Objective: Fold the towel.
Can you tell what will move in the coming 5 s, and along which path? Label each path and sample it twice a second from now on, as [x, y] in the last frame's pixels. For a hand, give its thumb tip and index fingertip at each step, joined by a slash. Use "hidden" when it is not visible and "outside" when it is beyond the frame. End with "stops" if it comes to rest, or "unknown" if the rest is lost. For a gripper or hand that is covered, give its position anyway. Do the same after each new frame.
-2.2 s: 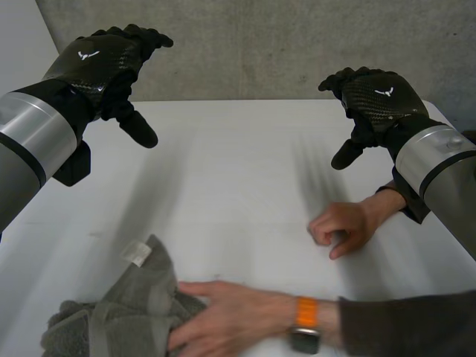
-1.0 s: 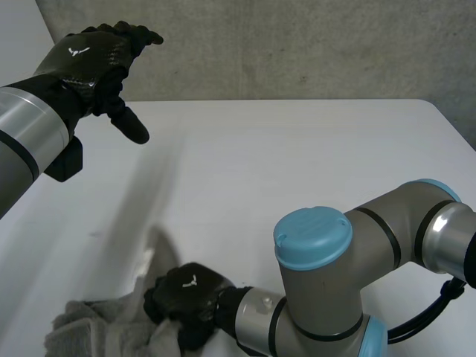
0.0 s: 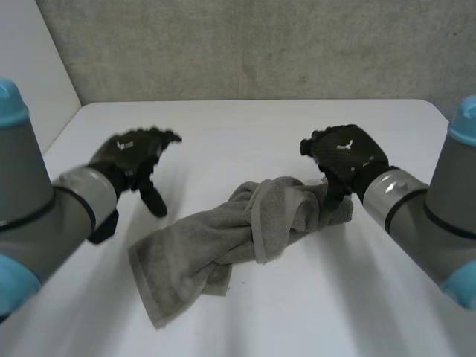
grey towel: [232, 235] [234, 234] [248, 230] [262, 226] [277, 222] [265, 200] [254, 178] [248, 184] [254, 217] [258, 234] [257, 234]
left robot hand: [161, 213]/[179, 139] [158, 322]/[183, 245] [157, 290]/[177, 232] [156, 257]/[171, 219] [155, 225]/[164, 206] [153, 213]/[162, 196] [152, 201]/[159, 186] [144, 231]/[153, 214] [146, 262]/[170, 204] [192, 251]/[218, 182] [261, 222]/[274, 181]
right robot hand: [329, 205]/[304, 151] [272, 248]/[245, 222] [317, 226]/[295, 200] [362, 203]/[344, 178] [408, 180]/[393, 157] [391, 172]/[379, 150] [374, 164]/[365, 144] [370, 174]/[361, 154] [387, 127]/[379, 104] [391, 83]/[384, 58] [382, 70]/[374, 45]

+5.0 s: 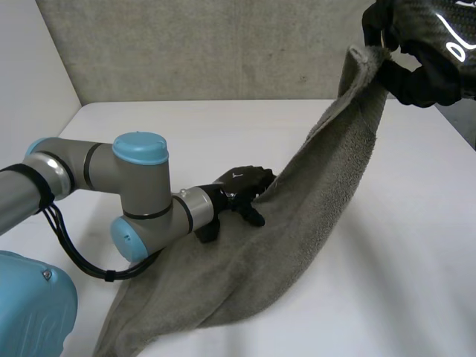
grey towel: [257, 234] [233, 240] [214, 202] [215, 57] [222, 181] [237, 187] [251, 193] [257, 195] [256, 189] [253, 175] [240, 150]
left robot hand: [261, 222]/[274, 181] [207, 233]/[221, 203] [164, 242]/[178, 221] outside [175, 227]/[186, 208] [162, 232]/[176, 204] [150, 236]/[167, 201] [153, 237]/[170, 204] [149, 223]/[164, 198] [120, 193]/[131, 174] [99, 125]/[109, 103]
right robot hand: [382, 70]/[374, 45] [352, 154]/[340, 132] [329, 222]/[312, 202] outside [342, 196]/[333, 171] [366, 201]/[358, 177] [391, 206]/[383, 182] [400, 209]/[392, 186] [406, 203]/[396, 179] [422, 183]/[409, 156] [434, 107]/[420, 82]

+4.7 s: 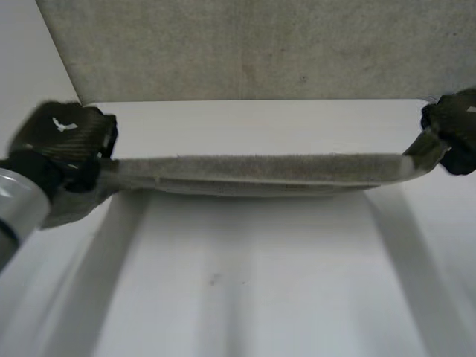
grey towel: [242, 175] [239, 133] [239, 125] [243, 172] [244, 195] [243, 196] [243, 196] [245, 193] [252, 211] [258, 228] [258, 101]
left robot hand: [96, 178]/[108, 156] [102, 89]/[110, 68] [118, 98]/[126, 76] [136, 209]/[147, 186] [135, 232]/[147, 207] [135, 235]/[148, 208] [134, 236]/[147, 209] [133, 236]/[147, 208] [136, 214]/[149, 192] [139, 192]/[151, 175] outside
right robot hand: [445, 161]/[428, 129] [427, 70]/[415, 50] [394, 82]/[385, 63] [366, 202]/[355, 174] [362, 234]/[344, 203] [347, 246]/[323, 225] [361, 242]/[346, 226] [370, 234]/[354, 218] [386, 207]/[370, 190] [403, 179]/[387, 162] outside

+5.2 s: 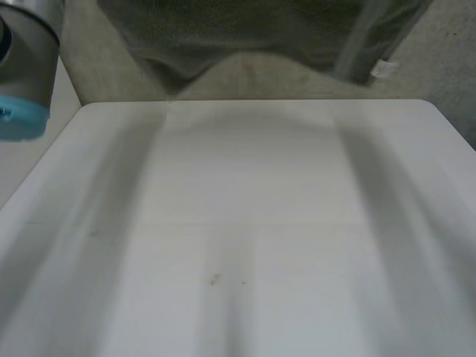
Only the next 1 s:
grey towel: [257, 11] [249, 185] [253, 186]
left robot hand: outside [150, 228]/[161, 209] [115, 234]/[132, 195]
right robot hand: outside [369, 213]/[358, 192] [402, 220]/[391, 202]

